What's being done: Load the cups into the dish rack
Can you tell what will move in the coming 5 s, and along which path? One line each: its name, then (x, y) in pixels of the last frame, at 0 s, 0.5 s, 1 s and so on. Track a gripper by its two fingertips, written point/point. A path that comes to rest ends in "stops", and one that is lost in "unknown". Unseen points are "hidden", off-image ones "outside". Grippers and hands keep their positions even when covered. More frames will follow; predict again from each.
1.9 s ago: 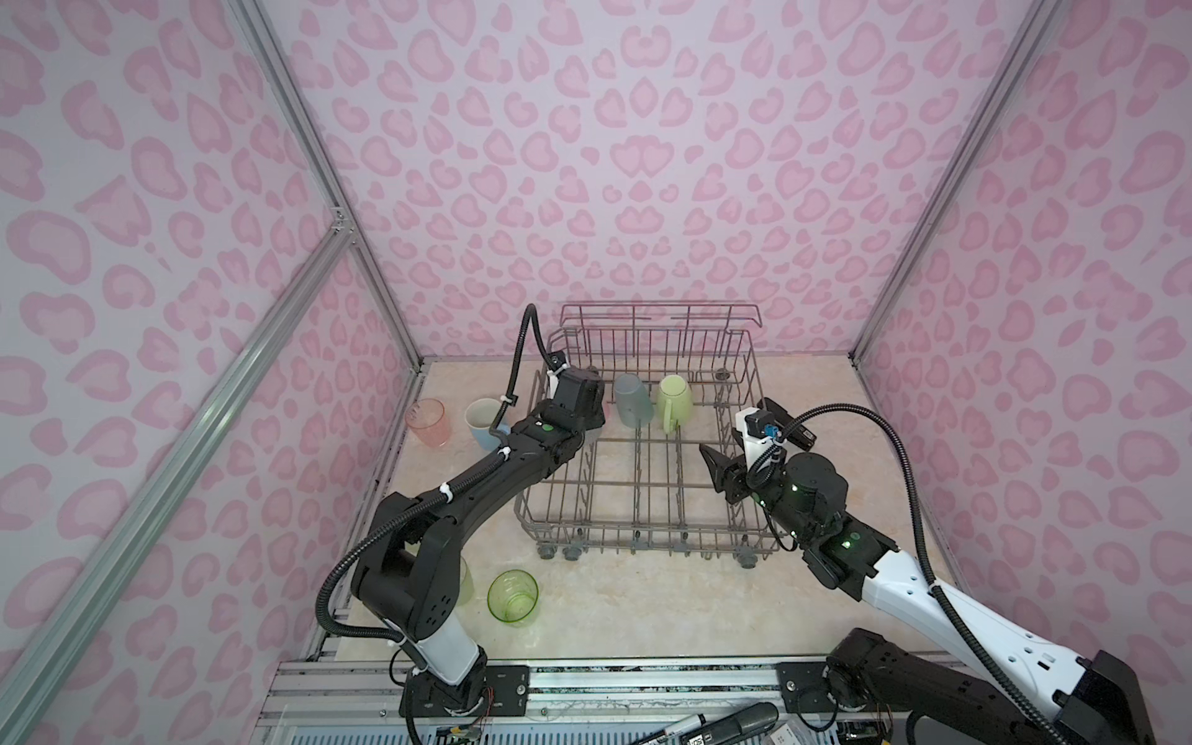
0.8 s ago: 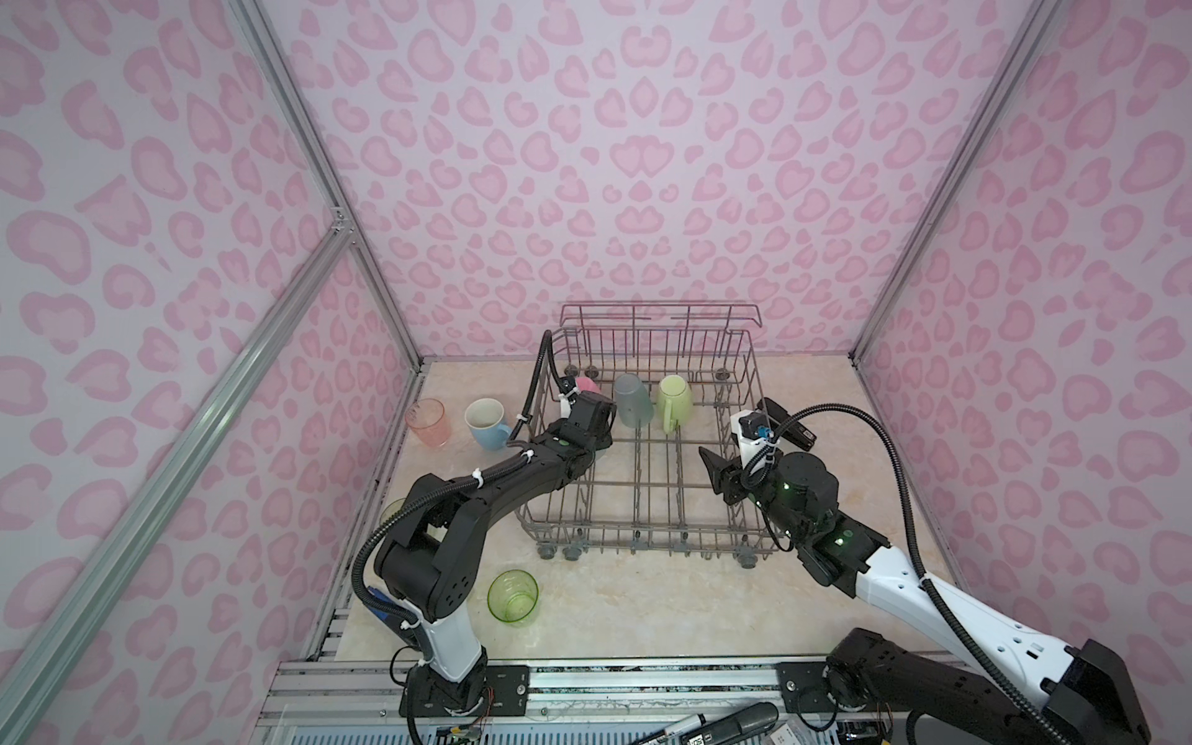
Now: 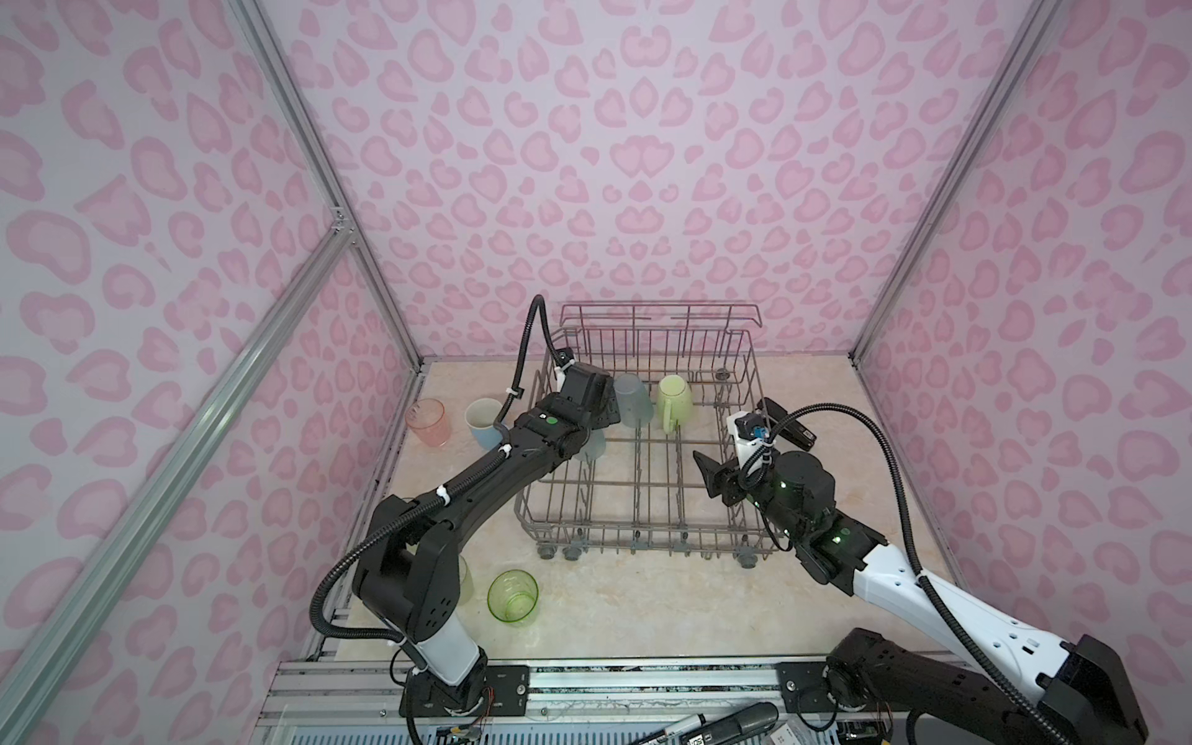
robot's left gripper: (559, 406)/(606, 397) (540, 404)/(586, 396) (503, 477)/(546, 466) (493, 550)/(531, 543) (498, 580)/(530, 578) (506, 590)/(535, 590) (518, 595)/(544, 594) (527, 600)/(543, 599) (529, 597)/(536, 597) (535, 591)/(539, 591) (541, 571)/(545, 571)
robot's right gripper: (695, 453)/(731, 435) (696, 460)/(730, 442) (698, 477)/(731, 455) stops

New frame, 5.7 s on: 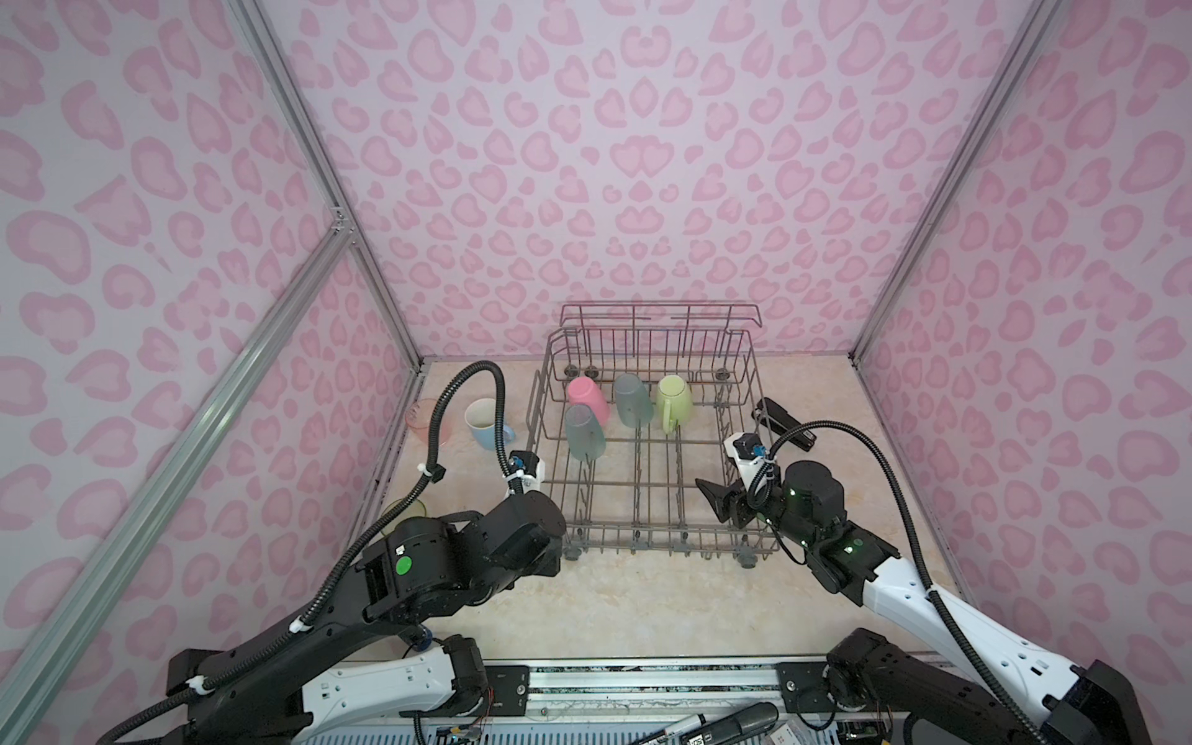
translucent green cup: hidden (568, 473) (609, 404) (641, 367) (658, 354) (669, 350) (670, 350) (671, 359) (672, 369) (668, 381) (652, 399)
robot's left gripper: (549, 525)/(553, 525) (575, 471)/(579, 471) (610, 402)/(613, 402) (644, 366)/(646, 366) (655, 353)/(657, 353) (665, 348)/(667, 348) (673, 348)/(675, 348) (670, 346)/(680, 345) (647, 365)/(674, 362) (589, 379)/(633, 372) (529, 408)/(578, 398)
robot's right gripper: (697, 481)/(726, 458) (694, 462)/(724, 443) (691, 383)/(722, 388) (702, 349)/(712, 377) (701, 327)/(701, 362) (684, 321)/(682, 358) (679, 322)/(676, 356) (683, 319)/(682, 348) (693, 331)/(698, 357) (672, 357)/(696, 370) (635, 394)/(670, 393)

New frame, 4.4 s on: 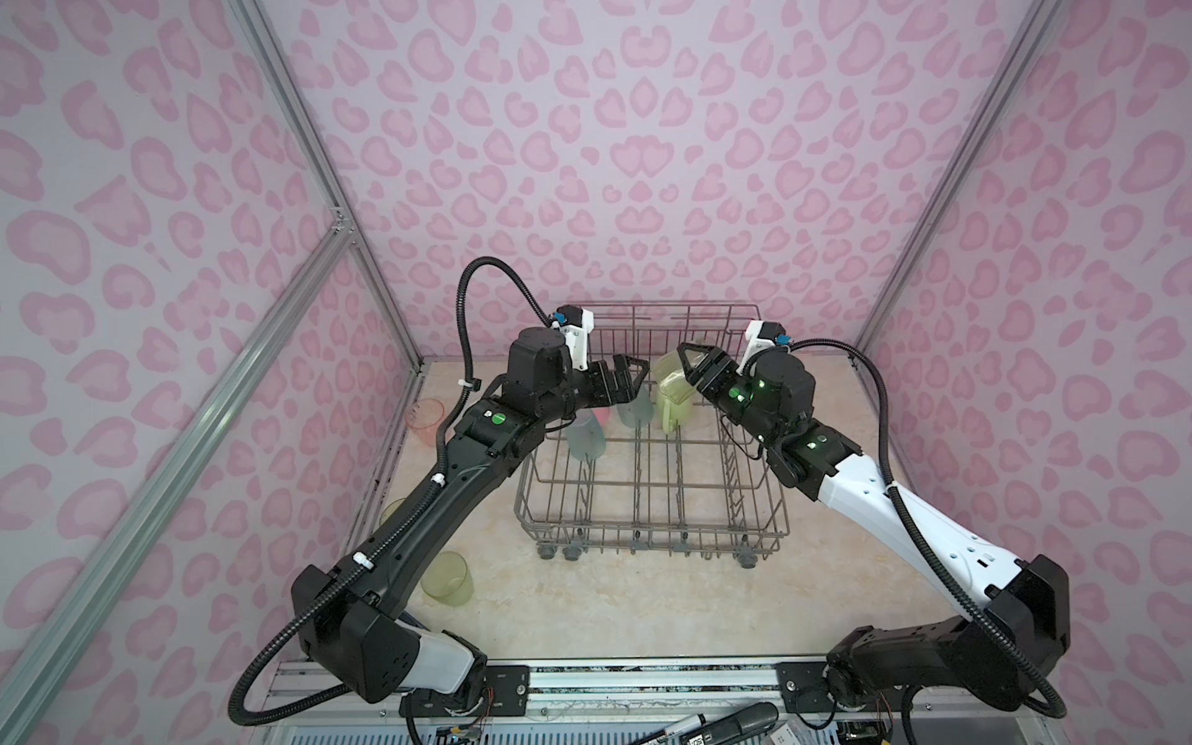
translucent green cup: (672, 376) (652, 399) hidden hidden hidden hidden hidden hidden (629, 449) stops
robot's left gripper: (606, 372)/(648, 366) (535, 403)/(584, 393) (521, 424)/(570, 416) (515, 419)/(564, 411) (516, 419)/(565, 411) (515, 418)/(564, 410) (510, 419)/(560, 409) (493, 424)/(543, 411) (447, 441)/(484, 413) (455, 455)/(478, 425) (467, 447)/(486, 420)
robot's right gripper: (681, 348)/(701, 365) (636, 390)/(671, 389) (622, 407)/(656, 403) (612, 416)/(645, 411) (615, 427)/(647, 423) (611, 432)/(648, 427) (615, 415)/(658, 412) (615, 404)/(656, 396) (609, 426)/(645, 406) (617, 445)/(650, 420) (626, 447)/(660, 422)

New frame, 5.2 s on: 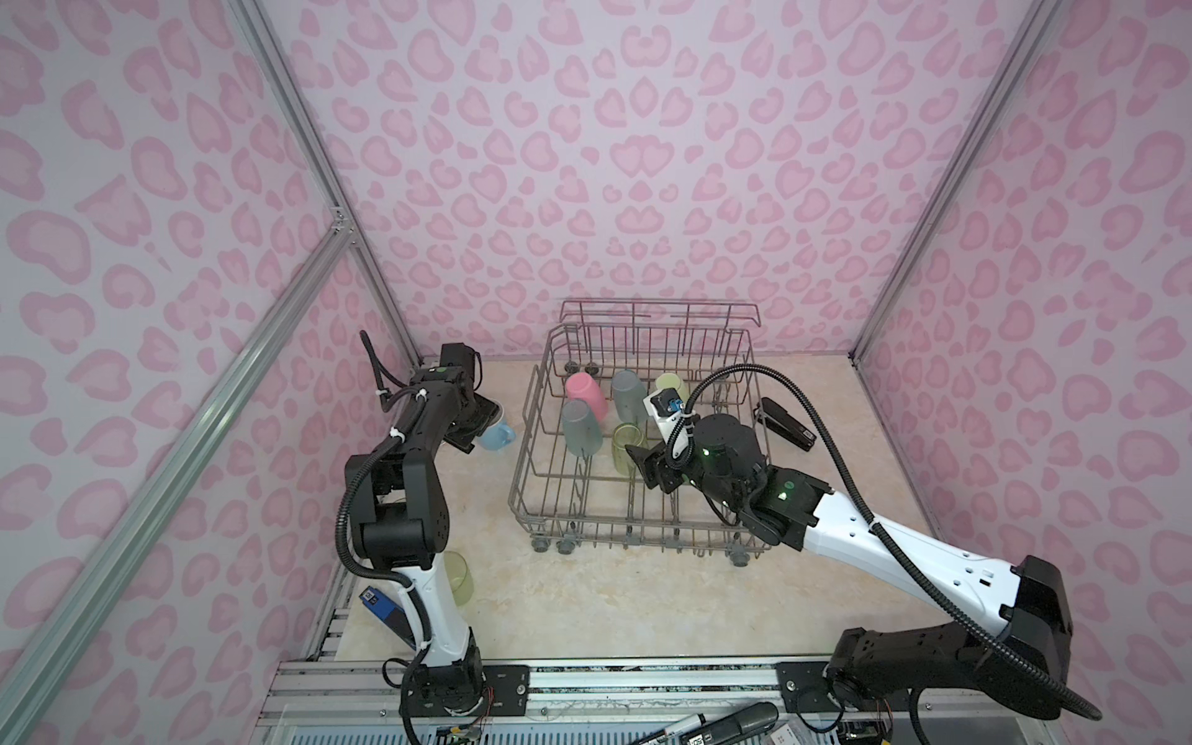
light blue mug: (488, 423) (490, 425) (493, 425) (485, 418) (470, 399) (495, 371) (523, 352) (542, 348) stops
robot's left gripper: (471, 446)/(488, 421) (476, 443)/(488, 425) (480, 435)/(482, 432) (471, 428)/(473, 425) (457, 415)/(459, 412) (467, 391)/(468, 387) (526, 374)/(526, 371) (537, 372)/(536, 368) (544, 370)/(543, 366) stops
robot's right gripper: (627, 447)/(662, 422) (628, 447)/(663, 423) (636, 448)/(671, 425) (638, 447)/(674, 426) (632, 443)/(669, 429) (626, 398)/(654, 406) (596, 362)/(607, 381) (574, 361)/(577, 378) (568, 358)/(568, 371) (562, 362)/(562, 370) (561, 359)/(560, 360)

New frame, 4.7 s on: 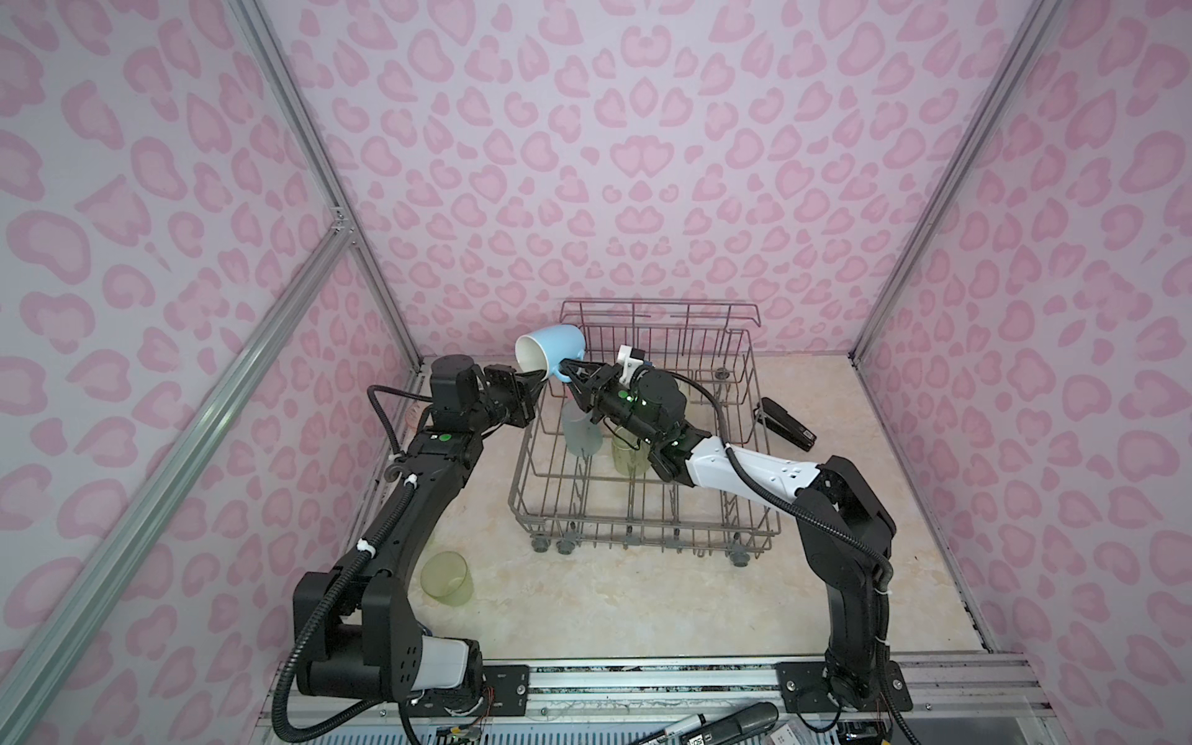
light blue mug: (549, 350) (552, 346) (565, 347) (590, 348) (629, 349) (679, 363) (710, 378) (720, 385) (725, 392) (727, 400) (725, 408)
robot's left gripper: (548, 375)/(547, 372) (547, 367)/(546, 363) (551, 391)/(552, 361) (545, 406)/(554, 369) (532, 421)/(551, 389) (545, 427)/(568, 401) (565, 418)/(596, 403) stops
robot's right gripper: (561, 363)/(561, 371) (561, 357)/(561, 360) (574, 357)/(575, 360) (597, 362)/(598, 365) (633, 364)/(635, 367) (688, 382)/(692, 384) (710, 399)/(714, 400) (724, 402)/(729, 403) (724, 407)/(728, 408) (718, 417)/(723, 419) (712, 429)/(716, 430)

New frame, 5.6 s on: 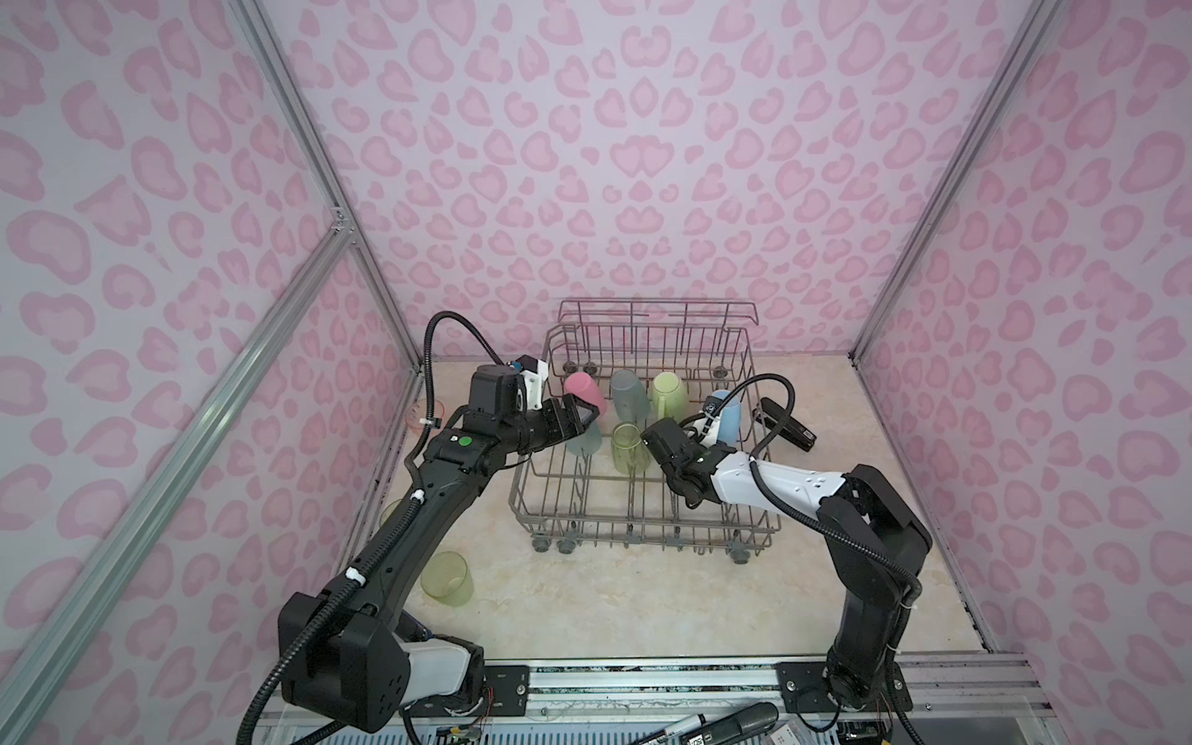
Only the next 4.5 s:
robot's left gripper: (569, 424)/(599, 411) (569, 425)/(598, 412) (567, 425)/(598, 412) (553, 425)/(592, 411) (515, 423)/(562, 408) (438, 437)/(490, 418) (419, 411)/(455, 392) (424, 413)/(452, 397) (432, 416)/(454, 405) (440, 419)/(447, 415)
robot's right gripper: (704, 438)/(708, 439) (687, 441)/(697, 445) (689, 427)/(707, 436) (681, 406)/(719, 417) (698, 392)/(744, 386) (693, 447)/(728, 421) (685, 468)/(712, 433) (670, 482)/(693, 442) stops

